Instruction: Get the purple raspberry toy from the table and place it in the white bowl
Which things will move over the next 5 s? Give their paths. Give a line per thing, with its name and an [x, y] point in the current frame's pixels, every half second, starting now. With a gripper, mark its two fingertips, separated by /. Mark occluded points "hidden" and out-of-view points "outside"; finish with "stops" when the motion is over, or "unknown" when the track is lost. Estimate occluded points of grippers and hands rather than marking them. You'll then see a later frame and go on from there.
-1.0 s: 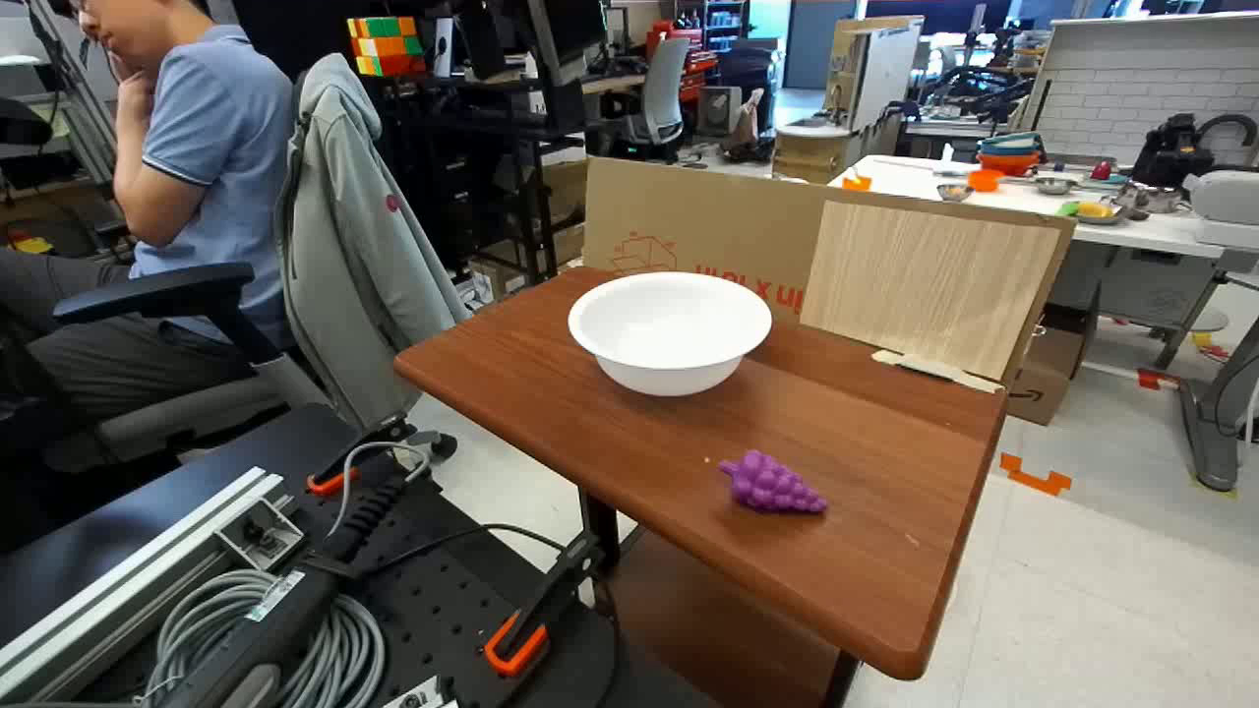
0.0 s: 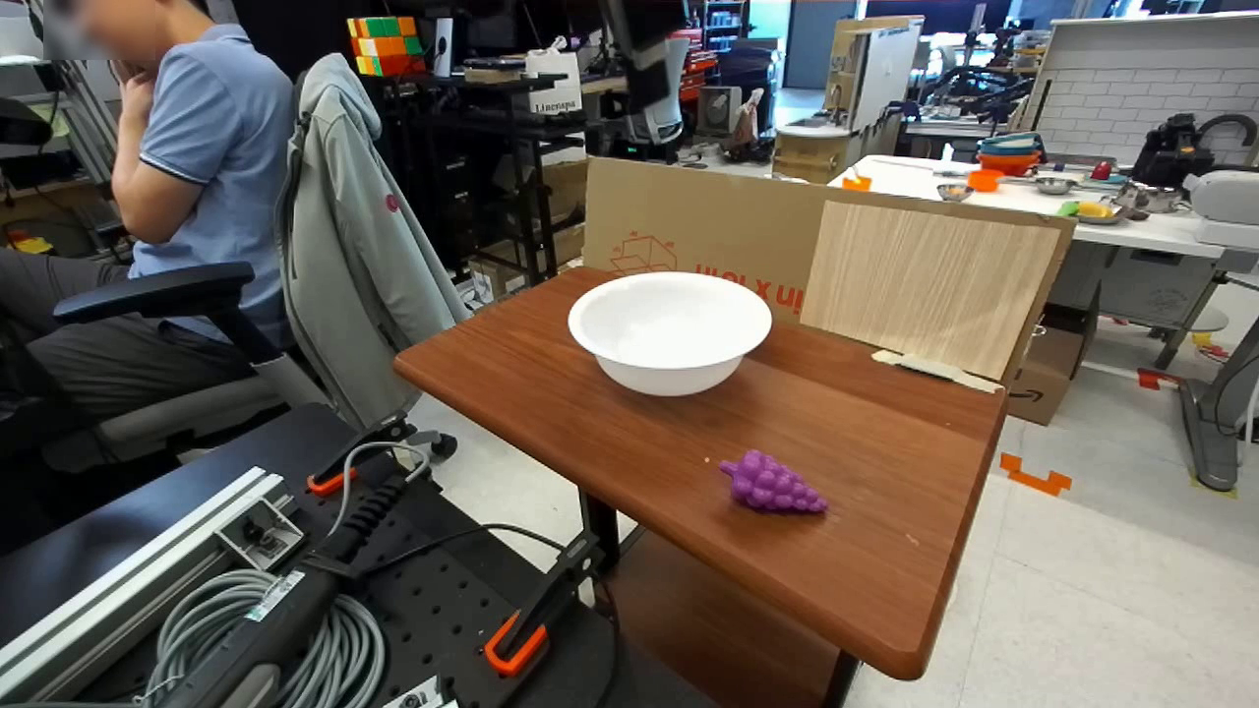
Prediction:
purple raspberry toy: [773, 486] [773, 486] [773, 486] [773, 486] [773, 486] [773, 486] [773, 486] [779, 486] [794, 321] [749, 309] [693, 323]
gripper: [645, 98]/[588, 36] [821, 238]/[781, 124] [758, 409]/[788, 289] [715, 468]/[771, 378] [743, 484]/[788, 408] [754, 500]/[792, 430] [742, 514]/[772, 457] [755, 509]/[773, 476] [794, 356]/[799, 325] [686, 191]/[684, 169] [648, 286]/[650, 265]

